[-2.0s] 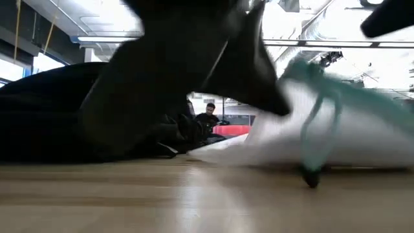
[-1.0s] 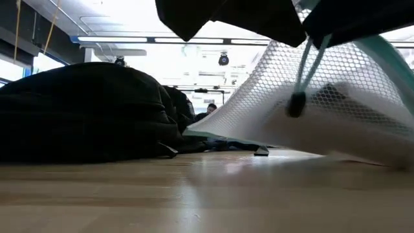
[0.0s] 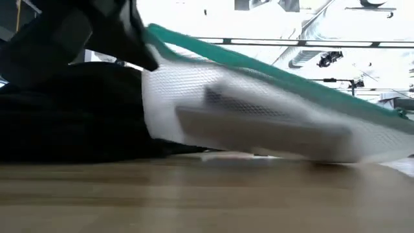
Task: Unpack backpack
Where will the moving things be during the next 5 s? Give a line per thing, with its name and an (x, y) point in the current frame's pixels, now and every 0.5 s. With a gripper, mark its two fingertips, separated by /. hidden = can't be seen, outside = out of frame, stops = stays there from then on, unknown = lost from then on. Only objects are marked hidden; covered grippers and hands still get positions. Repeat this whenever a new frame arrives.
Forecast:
white mesh pouch with teal zipper: (268, 107) (265, 123) (276, 142) (281, 140) (279, 125) (279, 119) (278, 123) (277, 125) stops
playing card box: (265, 110) (262, 137) (284, 149) (284, 150) (282, 149) (283, 149) (307, 161) (329, 173) (327, 176) (333, 178) (337, 179)
flat gray plastic case: (262, 133) (252, 154) (275, 164) (279, 165) stops
dark patterned round tin: (327, 139) (327, 144) (339, 146) (344, 147) (346, 147) (346, 148) (346, 148) (346, 148) (346, 148) (346, 148) hidden
colorful weekly pill organizer: hidden (259, 136) (264, 145) (268, 146) (271, 144) stops
robot's left gripper: (155, 65)/(155, 65) (123, 111)/(123, 111) (143, 42)/(130, 49) (212, 136)/(203, 156) (234, 81)/(234, 82) (245, 43)/(245, 43) (235, 48)/(235, 48) (232, 60)/(232, 60) (231, 63)/(231, 63) (223, 59)/(223, 59) (197, 30)/(197, 30)
robot's right gripper: outside outside outside outside outside (293, 148)/(279, 117) (294, 186)/(279, 154) (335, 177)/(303, 147) (342, 186)/(304, 163) outside/(341, 140) (338, 138)/(308, 142)

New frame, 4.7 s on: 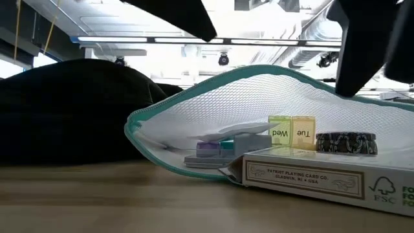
white mesh pouch with teal zipper: (277, 124) (273, 126) (270, 129) (272, 126) (272, 126) (272, 126) (272, 126) (272, 126) (272, 126) (271, 126) (266, 126)
playing card box: (340, 179) (336, 179) (332, 180) (369, 100) hidden hidden hidden hidden hidden hidden hidden
flat gray plastic case: (278, 164) (280, 165) (282, 165) (283, 166) (283, 166) (283, 166) (283, 166) (283, 166) (281, 165) (274, 164) (263, 163)
translucent plastic packet: (235, 131) (235, 131) (235, 131) (235, 131) (235, 131) (235, 131) (235, 131) (235, 131) (234, 131) (229, 131) (220, 131)
white USB charger: (252, 145) (253, 146) (253, 146) (253, 146) (253, 146) (253, 146) (253, 146) (253, 146) (252, 146) (247, 146) (239, 146)
dark patterned round tin: (346, 148) hidden hidden (353, 148) (353, 148) (353, 148) (353, 148) (353, 148) (351, 148) (341, 148) (328, 148)
colorful weekly pill organizer: (272, 144) (273, 144) (274, 144) (274, 144) (274, 144) (274, 144) (274, 144) (274, 144) (273, 144) (268, 144) (259, 144)
robot's left gripper: (214, 38)/(214, 38) (185, 34)/(185, 34) (182, 37)/(182, 37) (183, 39)/(183, 39) (179, 40)/(179, 40) (180, 41)/(180, 41) (188, 60)/(188, 60) (194, 64)/(194, 66) (219, 88)/(221, 91) stops
robot's right gripper: (381, 110)/(338, 110) (309, 147)/(302, 144) outside/(316, 199) outside/(404, 89) (301, 51)/(296, 51) (289, 136)/(303, 132) (276, 129)/(295, 128) (301, 102)/(300, 103) outside/(378, 102) (303, 182)/(295, 158) (301, 197)/(293, 178)

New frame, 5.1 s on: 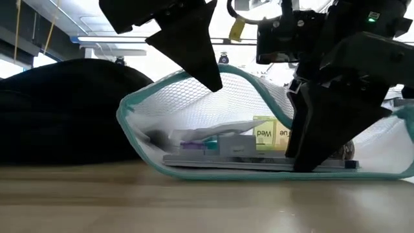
white mesh pouch with teal zipper: (265, 126) (270, 125) (270, 123) (270, 125) (270, 124) (270, 123) (271, 124) (272, 124) (272, 124) (272, 124) (275, 123)
flat gray plastic case: (261, 163) (278, 159) (298, 168) (298, 168) (317, 162) (336, 155) (358, 86) (375, 31) hidden hidden hidden
translucent plastic packet: (219, 131) (226, 131) (227, 132) (223, 131) (230, 131) (236, 132) (236, 132) (236, 133) (236, 133) (236, 133) (240, 134)
white USB charger: (237, 146) (244, 147) (245, 148) (242, 148) (247, 149) (253, 150) (254, 150) (254, 150) stops
dark patterned round tin: (325, 148) (335, 149) (336, 149) (332, 149) (340, 150) (348, 150) (349, 150) (350, 150) (350, 150) (350, 150) (353, 150)
colorful weekly pill organizer: (257, 144) (263, 146) (264, 146) (261, 146) (267, 147) (272, 148) (273, 148) (274, 148) stops
robot's right gripper: (301, 196)/(294, 181) (322, 174)/(317, 169) (347, 169)/(326, 163) (317, 176)/(289, 161) (326, 218)/(308, 195) outside/(387, 172) outside (348, 63)/(356, 61) (287, 120)/(301, 122) (279, 122)/(296, 125) (281, 88)/(289, 96)

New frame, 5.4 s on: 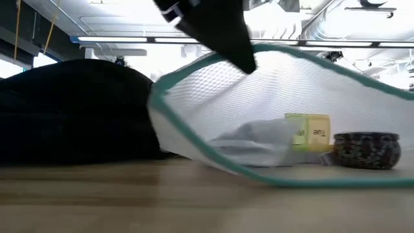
white mesh pouch with teal zipper: (288, 118) (298, 118) (289, 122) (284, 121) (284, 119) (278, 117) (278, 117) (279, 118) (288, 116) (305, 111) (297, 113)
translucent plastic packet: (254, 141) (278, 144) (259, 149) (254, 146) hidden hidden hidden hidden hidden hidden hidden
white USB charger: (268, 151) (285, 152) (268, 152) (263, 152) (273, 152) (278, 152) (281, 153) (283, 153) (305, 154) (349, 165) (347, 168)
dark patterned round tin: (367, 151) (384, 151) (378, 151) (364, 151) (371, 151) (382, 152) (390, 153) (391, 153) (402, 153) (413, 154) hidden
colorful weekly pill organizer: (288, 148) (304, 148) (299, 149) (289, 149) (293, 149) (296, 149) (301, 150) (303, 150) (319, 151) (347, 152) (339, 153)
robot's left gripper: (253, 71)/(253, 71) (267, 73)/(267, 73) (263, 73)/(263, 73) (258, 74)/(258, 74) (247, 78)/(247, 78) (240, 69)/(240, 69) (242, 70)/(242, 70) (243, 71)/(243, 71) (282, 40)/(282, 40) (306, 30)/(306, 30) (293, 45)/(293, 45)
robot's right gripper: outside (350, 96)/(307, 90) (269, 185)/(263, 156) (323, 185)/(323, 184) outside (291, 76)/(291, 76) (308, 122)/(308, 122) (301, 120)/(309, 117) outside outside (363, 141)/(310, 127)

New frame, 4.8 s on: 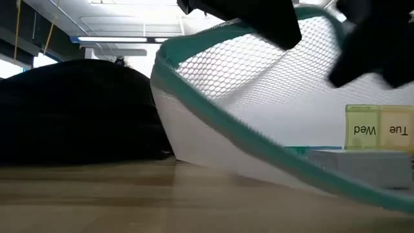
white mesh pouch with teal zipper: (301, 110) (291, 118) (284, 119) (278, 125) (272, 134) (270, 139) (274, 135) (281, 127) (288, 116) (291, 118) (278, 115)
white USB charger: (359, 169) (330, 166) (328, 164) hidden hidden hidden hidden hidden hidden hidden hidden
dark patterned round tin: hidden (400, 153) (401, 155) (403, 155) (406, 154) (408, 154) (410, 154) (408, 154) (406, 153) (399, 152) (372, 151)
colorful weekly pill organizer: (354, 153) (317, 153) (319, 153) (322, 153) (325, 152) (328, 152) (331, 152) (331, 152) (331, 152) (330, 152) (310, 152)
robot's left gripper: (296, 44)/(296, 44) (284, 52)/(284, 52) (260, 68)/(260, 68) (241, 93)/(241, 93) (225, 118)/(225, 118) (221, 116)/(221, 116) (225, 112)/(225, 112) (268, 75)/(268, 75) (259, 76)/(259, 76) (293, 55)/(293, 55) (292, 55)/(292, 55)
robot's right gripper: (375, 109)/(331, 101) (342, 162)/(297, 141) (340, 204)/(302, 174) outside (375, 44)/(362, 42) (311, 145)/(318, 141) (303, 106)/(310, 108) outside outside/(398, 89) (410, 143)/(384, 122) (401, 167)/(353, 142)

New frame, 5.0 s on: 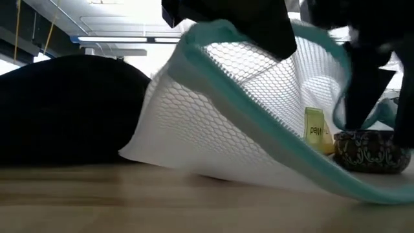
white mesh pouch with teal zipper: (278, 115) (287, 116) (285, 116) (275, 115) (278, 116) stops
dark patterned round tin: (372, 151) (385, 152) (369, 151) (362, 153) (367, 153) (381, 138) (395, 123) hidden hidden hidden hidden
colorful weekly pill organizer: (310, 152) (319, 152) (309, 152) (301, 153) (304, 153) (307, 152) (309, 152) (312, 152) (313, 153) (317, 153) (317, 153)
robot's left gripper: (292, 55)/(292, 55) (286, 56)/(286, 56) (284, 57)/(284, 57) (284, 58)/(284, 58) (283, 59)/(283, 59) (281, 62)/(281, 62) (279, 64)/(279, 64) (262, 73)/(262, 73) (255, 75)/(255, 75) stops
robot's right gripper: (401, 167)/(353, 142) outside/(402, 114) (401, 151)/(368, 125) outside/(376, 134) (367, 149)/(334, 131) (371, 170)/(336, 150) (396, 187)/(361, 166) outside (303, 106)/(304, 98) (316, 144)/(322, 130) (313, 131)/(315, 113)

